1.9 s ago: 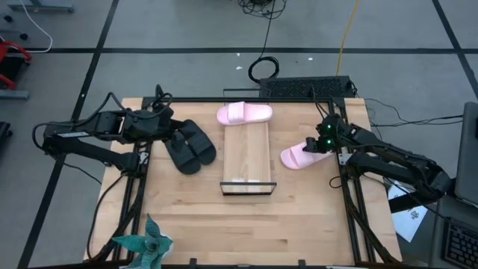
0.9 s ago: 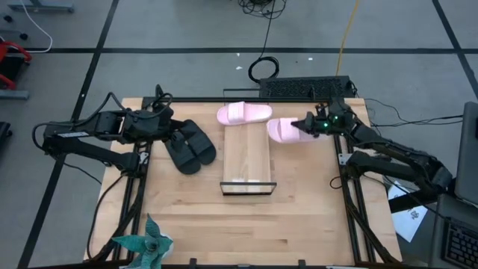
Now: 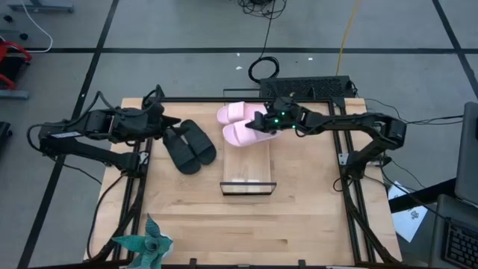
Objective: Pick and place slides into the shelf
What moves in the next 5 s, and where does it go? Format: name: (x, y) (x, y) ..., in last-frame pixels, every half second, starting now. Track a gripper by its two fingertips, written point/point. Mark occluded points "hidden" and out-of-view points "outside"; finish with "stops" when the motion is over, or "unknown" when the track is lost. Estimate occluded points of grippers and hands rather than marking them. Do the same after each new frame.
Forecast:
robot's right gripper: (246, 126)/(246, 126) (241, 129)/(241, 129) (234, 128)/(234, 128) (238, 126)/(238, 126) (240, 121)/(240, 121) stops

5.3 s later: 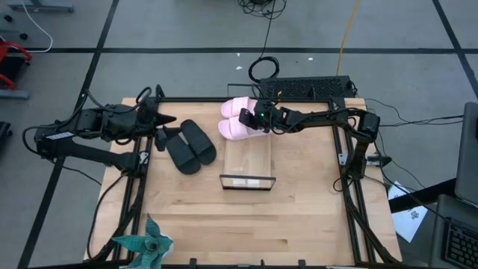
robot's left gripper: (176, 119)/(182, 129) (176, 120)/(182, 130) (176, 120)/(182, 130) (175, 123)/(181, 133) (172, 135)/(178, 145) (169, 144)/(178, 151) (173, 142)/(181, 148) (176, 147)/(183, 153) (177, 149)/(183, 154) (178, 152)/(184, 157) (181, 157)/(185, 161)
robot's right gripper: (241, 120)/(242, 120) (240, 119)/(241, 120) (247, 114)/(249, 115) (267, 115)/(268, 115) (273, 108)/(274, 108) (276, 116)/(276, 115) (276, 120)/(275, 119) (276, 117)/(276, 116) stops

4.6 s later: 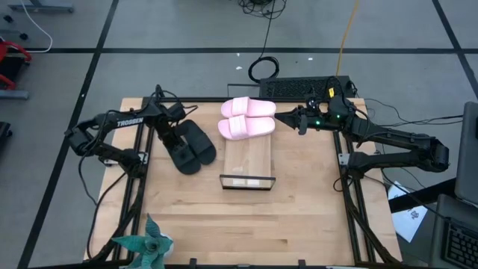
black slide: (181, 150) (179, 149) (177, 148) (175, 147) (176, 134) (178, 121) (195, 118) (225, 130) (241, 139) (243, 148) (244, 158)
robot's left gripper: (178, 154)/(184, 159) (181, 157)/(185, 160) (183, 159)/(183, 159) (180, 155)/(180, 155) (182, 143)/(182, 143) (181, 124)/(181, 124) (201, 122)/(201, 122) (233, 128)/(233, 128) (251, 141)/(251, 141) (252, 147)/(252, 147) (256, 158)/(256, 158)

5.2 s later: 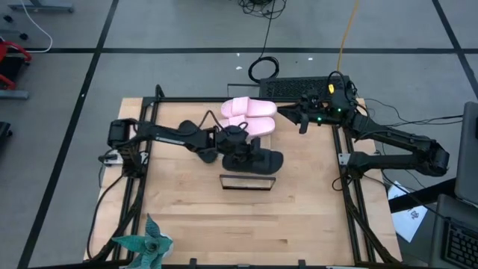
black slide: (252, 161) (249, 172) (246, 174) stops
robot's left gripper: (263, 160)/(263, 160) (261, 170)/(261, 170) (258, 172)/(258, 172) (258, 173)/(259, 173) (258, 174)/(259, 174) (257, 174)/(261, 173) (259, 173)/(263, 171) (256, 174)/(261, 173) (254, 175)/(258, 174) stops

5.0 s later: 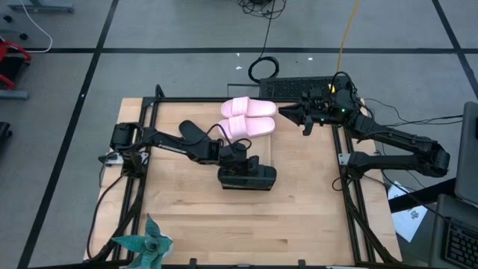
robot's left gripper: (252, 174)/(256, 173) (250, 170)/(255, 169) (241, 165)/(245, 164) (234, 147)/(238, 146) (202, 134)/(207, 134) (196, 130)/(200, 131) (192, 132)/(199, 135) (194, 137)/(202, 139) (196, 140)/(203, 141) (199, 144)/(203, 145) (203, 149)/(204, 149)

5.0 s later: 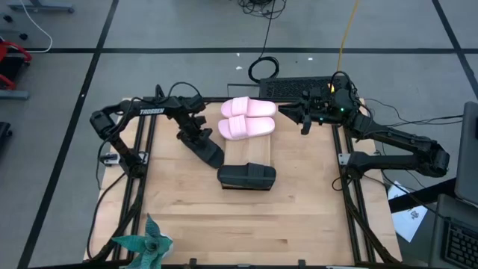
black slide: (203, 147) (200, 143) (199, 134) (217, 134) (235, 134) (247, 137) (246, 145) (247, 150) stops
robot's left gripper: (203, 149)/(204, 149) (203, 145)/(203, 145) (200, 130)/(200, 130) (217, 116)/(217, 116) (237, 129)/(237, 129) (254, 135)/(254, 135) (252, 143)/(252, 143) (254, 148)/(254, 148) (252, 150)/(252, 150) stops
robot's right gripper: (280, 109)/(280, 107) (280, 109)/(280, 107) (280, 109)/(280, 107) (280, 109)/(280, 107) (281, 103)/(281, 101) (283, 97)/(283, 96) stops

